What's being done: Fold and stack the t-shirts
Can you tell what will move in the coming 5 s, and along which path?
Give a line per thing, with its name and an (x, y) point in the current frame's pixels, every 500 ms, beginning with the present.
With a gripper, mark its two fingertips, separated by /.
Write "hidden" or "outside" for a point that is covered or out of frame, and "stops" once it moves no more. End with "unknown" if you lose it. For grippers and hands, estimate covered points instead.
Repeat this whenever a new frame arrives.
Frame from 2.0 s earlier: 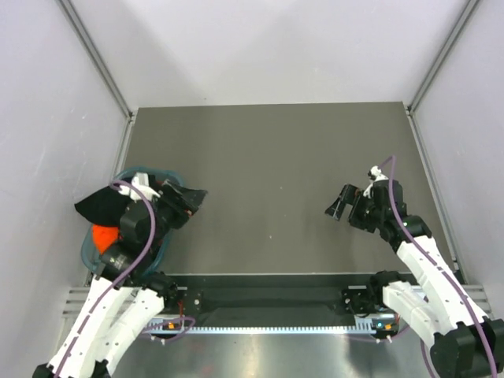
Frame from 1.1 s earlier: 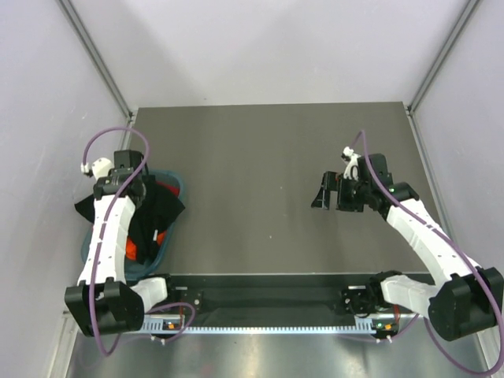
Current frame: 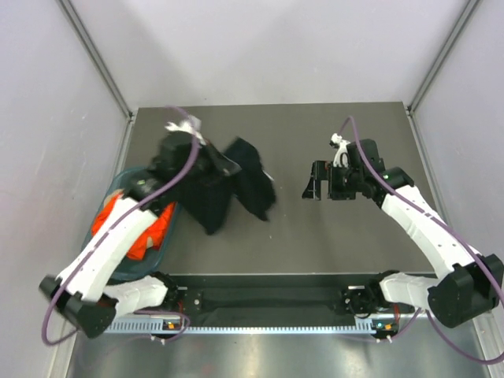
black t-shirt: (224, 187) (268, 211) (268, 211) (269, 206) (272, 192) (277, 200) (307, 211) stops
robot's left gripper: (236, 167)/(238, 166) (220, 184)/(239, 176) (207, 199)/(230, 189) (222, 191)/(224, 190) (205, 163)/(205, 163) (182, 173)/(182, 173) (199, 168)/(216, 162) (227, 218)/(240, 217) (220, 216)/(233, 214) (215, 217)/(229, 215) (228, 207)/(242, 205)
robot's right gripper: (303, 196)/(327, 196) (301, 195)/(325, 196) (293, 177)/(312, 178) (300, 179)/(301, 179) (330, 146)/(330, 146) (387, 152)/(387, 152) (364, 147)/(385, 152) (297, 196)/(317, 198) (290, 202)/(298, 203) (298, 200)/(298, 200) (331, 130)/(342, 134)

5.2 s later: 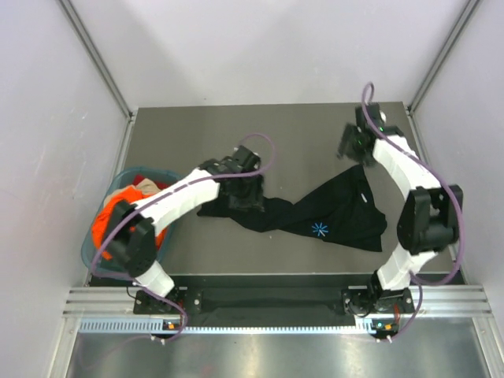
black t-shirt: (307, 211) (306, 209) (301, 201) (292, 187) (283, 176) (283, 176) (284, 176) (285, 175) (282, 174) (277, 174) (287, 169)
robot's left gripper: (248, 209)/(263, 209) (277, 217)/(289, 219) (289, 174)/(289, 174) (241, 129)/(262, 131) (235, 186)/(248, 187) (225, 199)/(239, 199) (226, 207)/(244, 207) (240, 203)/(247, 203) (238, 155)/(238, 155) (209, 105)/(235, 100) (207, 169)/(229, 168)
robot's right gripper: (342, 156)/(361, 162) (361, 188)/(380, 197) (358, 196)/(377, 204) (344, 201)/(363, 206) (310, 219)/(320, 224) (306, 219)/(313, 224) (316, 218)/(316, 218) (322, 213)/(322, 213) (340, 219)/(340, 219) (353, 192)/(353, 192) (372, 150)/(373, 150)

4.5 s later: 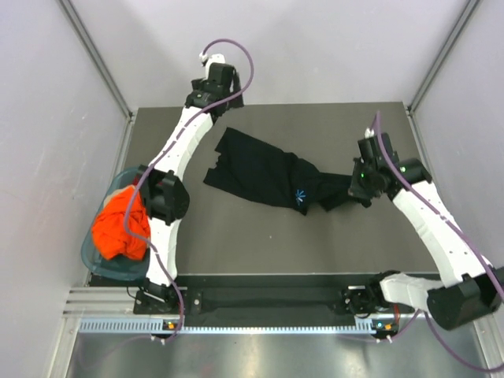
black t-shirt: (277, 175) (288, 170) (306, 173) (308, 175) (299, 177) (294, 201) (289, 222) (278, 194) (268, 165) (271, 163) (283, 177)
robot's left gripper: (209, 105)/(235, 100) (207, 169)/(229, 168) (217, 184)/(237, 181) (237, 193)/(246, 192) (232, 171)/(232, 171) (185, 157)/(185, 157) (221, 169)/(221, 169) (226, 148)/(226, 148) (208, 99)/(208, 99) (204, 167)/(204, 167) (206, 168)/(206, 168)
robot's right gripper: (353, 192)/(353, 192) (373, 150)/(373, 150) (369, 133)/(370, 133) (362, 147)/(362, 147) (377, 154)/(377, 154) (450, 155)/(450, 155) (383, 166)/(383, 166) (380, 147)/(380, 147) (394, 81)/(394, 81) (339, 237)/(345, 240) (301, 139)/(319, 144)

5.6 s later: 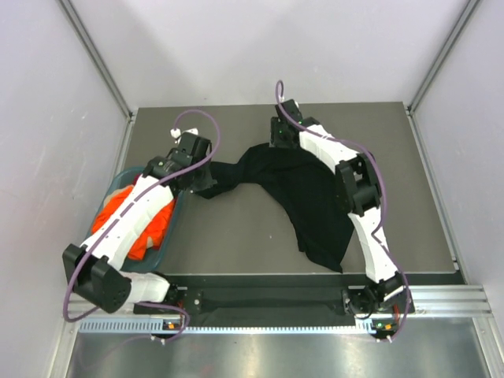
black t-shirt: (298, 195) (298, 195) (298, 195) (299, 191) (297, 196) (295, 201) (291, 205) (288, 205) stops
robot's left gripper: (209, 184)/(209, 184) (204, 187)/(204, 187) (203, 188)/(203, 188) (207, 192)/(207, 192) (209, 203)/(209, 203) (209, 209)/(209, 209) (176, 180)/(176, 180) (181, 182)/(181, 182) (190, 188)/(190, 188) (197, 194)/(197, 194) (199, 196)/(199, 196)
robot's right gripper: (271, 145)/(281, 145) (275, 146)/(288, 145) (281, 150)/(281, 150) (325, 124)/(325, 124) (378, 207)/(378, 207) (356, 228)/(361, 230) (355, 216)/(370, 223) (353, 223)/(362, 228) (354, 226)/(354, 226) (319, 206)/(329, 209) (331, 216)/(341, 218)

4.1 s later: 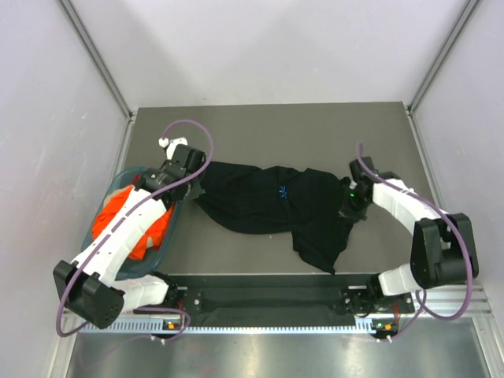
black t-shirt: (286, 206) (286, 207) (285, 207) (285, 207) (285, 207) (285, 207) (284, 207) (283, 207) (283, 207) (289, 205) (303, 189)
robot's left gripper: (192, 191)/(192, 191) (197, 195)/(197, 195) (199, 196)/(199, 196) (200, 196)/(200, 196) (211, 201)/(211, 201) (213, 200)/(233, 198) (218, 195)/(230, 195) (225, 199)/(235, 200) (231, 198)/(234, 199) (218, 172)/(218, 172) (159, 143)/(159, 143)
robot's right gripper: (341, 222)/(342, 222) (324, 205)/(333, 208) (333, 217)/(340, 219) (331, 220)/(337, 221) (354, 211)/(354, 212) (370, 203)/(370, 203) (363, 208)/(363, 208) (359, 210)/(359, 210) (359, 210)/(359, 210) (361, 206)/(361, 206) (416, 138)/(416, 138)

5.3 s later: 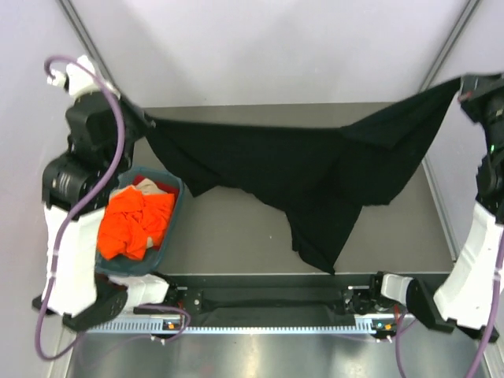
black t-shirt: (311, 168) (303, 133) (324, 81) (306, 154) (296, 215) (306, 202) (312, 187) (311, 181) (318, 126) (303, 135) (299, 173)
robot's left gripper: (141, 108)/(141, 108) (164, 61)/(164, 61) (140, 14)/(140, 14) (46, 33)/(46, 33) (151, 37)/(151, 37) (230, 110)/(230, 110) (225, 112)/(225, 112) (224, 105)/(224, 105) (182, 42)/(182, 42) (43, 30)/(43, 30) (91, 19)/(91, 19)
robot's right gripper: (469, 73)/(469, 73) (471, 1)/(471, 1) outside outside outside (419, 105)/(419, 105) (414, 79)/(414, 79) (406, 79)/(406, 79) outside outside outside

